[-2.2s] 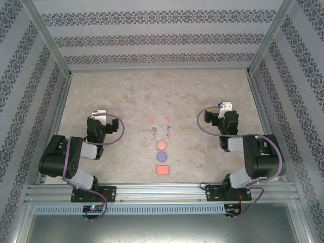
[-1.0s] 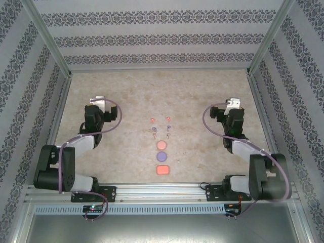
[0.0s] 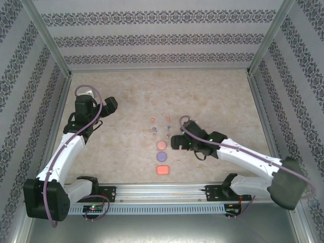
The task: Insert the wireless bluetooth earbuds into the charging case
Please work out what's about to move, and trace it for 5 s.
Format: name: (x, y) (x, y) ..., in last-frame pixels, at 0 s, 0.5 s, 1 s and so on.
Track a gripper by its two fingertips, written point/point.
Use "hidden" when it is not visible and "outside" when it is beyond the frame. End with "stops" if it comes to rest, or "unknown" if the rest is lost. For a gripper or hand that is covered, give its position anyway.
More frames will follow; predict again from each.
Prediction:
coral charging case: (163, 170) (163, 170) (163, 170) hidden hidden hidden hidden hidden (156, 102) (147, 105) (146, 105)
robot's left gripper: (97, 108)/(113, 101) (99, 112)/(114, 104) (99, 113)/(114, 105) (99, 113)/(114, 105) (99, 113)/(114, 105) (100, 114)/(115, 106) (101, 114)/(116, 106) (113, 115)/(125, 108) (127, 110)/(136, 105) (138, 110)/(147, 108) (142, 108)/(148, 106)
robot's right gripper: (174, 141)/(192, 141) (158, 158)/(175, 158) (156, 165)/(172, 164) (155, 167)/(171, 167) (155, 169)/(168, 168) (156, 169)/(168, 169) (158, 165)/(169, 165) (164, 107)/(173, 112) (153, 95)/(159, 102) (145, 98)/(151, 106) (146, 98)/(151, 106)

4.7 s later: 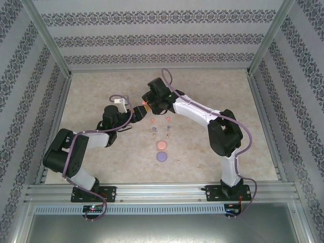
coral charging case: (146, 105) (146, 105) (145, 104) (147, 104) (148, 104) (150, 103) (156, 100) (159, 102) (161, 103) (161, 102) (161, 100)
robot's left gripper: (140, 109)/(147, 107) (143, 107)/(148, 106) (144, 106)/(148, 105) (145, 105)/(148, 104) (146, 105)/(148, 104) (148, 104)/(149, 103) (154, 98)/(155, 98) (159, 102)/(160, 103) (159, 103)/(160, 103) (159, 102)/(160, 103) (160, 100)/(160, 100)
robot's right gripper: (146, 98)/(151, 106) (145, 99)/(151, 106) (144, 98)/(150, 105) (145, 100)/(151, 107) (145, 99)/(151, 107) (154, 86)/(164, 100) (173, 97)/(187, 102) (164, 103)/(174, 101) (163, 102)/(170, 101) (170, 103)/(178, 104) (168, 100)/(172, 101)

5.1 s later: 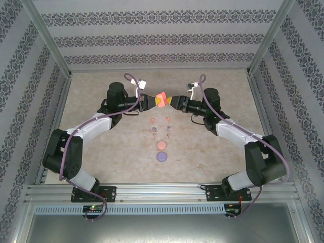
coral charging case: (161, 100) (161, 96) (161, 96) (161, 96) (160, 93) (169, 89) (167, 98) (163, 101) (160, 101) stops
robot's left gripper: (159, 99)/(160, 100) (159, 96)/(160, 96) (159, 96)/(160, 96) (159, 96)/(160, 96) (155, 96)/(160, 97) (146, 86)/(154, 90) (150, 96)/(157, 100) (152, 100)/(157, 103) (155, 100)/(158, 103) (156, 102)/(159, 104) (157, 102)/(159, 104)
robot's right gripper: (168, 99)/(171, 100) (167, 99)/(170, 100) (165, 99)/(167, 100) (164, 97)/(165, 98) (165, 95)/(165, 95) (174, 90)/(174, 91) (171, 97)/(172, 97) (169, 100)/(170, 100) (165, 99)/(165, 99) stops

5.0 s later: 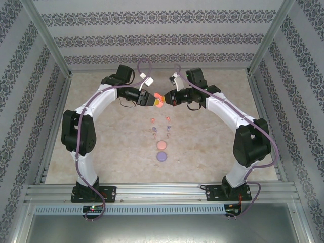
coral charging case: (159, 100) (159, 100) (159, 100) (155, 98) (150, 98) (147, 99) (143, 93) (134, 87) (127, 83) (124, 80) (122, 79)
robot's left gripper: (157, 102)/(159, 104) (158, 103)/(159, 104) (158, 103)/(159, 104) (157, 102)/(158, 103) (148, 99)/(150, 100) (148, 101)/(150, 103) (145, 94)/(148, 96) (135, 88)/(139, 89) (128, 84)/(131, 85) (124, 81)/(127, 82) (123, 81)/(127, 82)
robot's right gripper: (163, 99)/(163, 99) (163, 98)/(163, 98) (163, 98)/(163, 98) (165, 94)/(175, 92) (169, 107)/(185, 103) (172, 108)/(190, 107) (166, 106)/(182, 105) (159, 111)/(172, 112) (152, 115)/(162, 116) (149, 115)/(158, 116) (148, 116)/(156, 117)

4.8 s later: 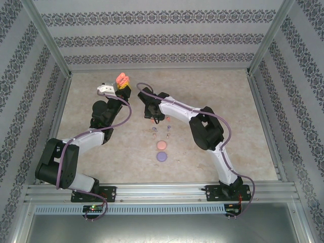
coral charging case: (123, 79) (122, 79) (122, 80) (121, 80) (122, 81) (122, 82) (124, 82) (131, 82) (141, 81) (146, 82) (148, 82)
robot's left gripper: (124, 81)/(127, 82) (123, 81)/(127, 81) (123, 81)/(126, 82) (123, 81)/(126, 82) (123, 83)/(127, 83) (124, 83)/(127, 84) (126, 83)/(129, 84) (131, 84)/(134, 85) (144, 83)/(147, 86) (147, 82)/(151, 85) (150, 84)/(154, 86)
robot's right gripper: (149, 115)/(157, 116) (149, 117)/(156, 118) (150, 118)/(156, 119) (150, 118)/(156, 119) (151, 118)/(156, 119) (151, 117)/(155, 118) (153, 101)/(157, 102) (160, 79)/(164, 80) (162, 66)/(167, 67) (152, 71)/(156, 72) (150, 75)/(154, 76)

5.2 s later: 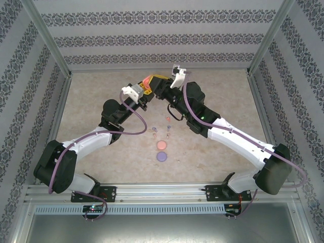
robot's right gripper: (151, 76)/(155, 76) (148, 76)/(152, 76) (146, 78)/(150, 78) (147, 79)/(150, 79) (148, 81)/(152, 81) (147, 81)/(151, 80) (145, 81)/(151, 81) (146, 79)/(156, 79) (147, 78)/(158, 78) (158, 85)/(162, 86) (156, 93)/(157, 93)

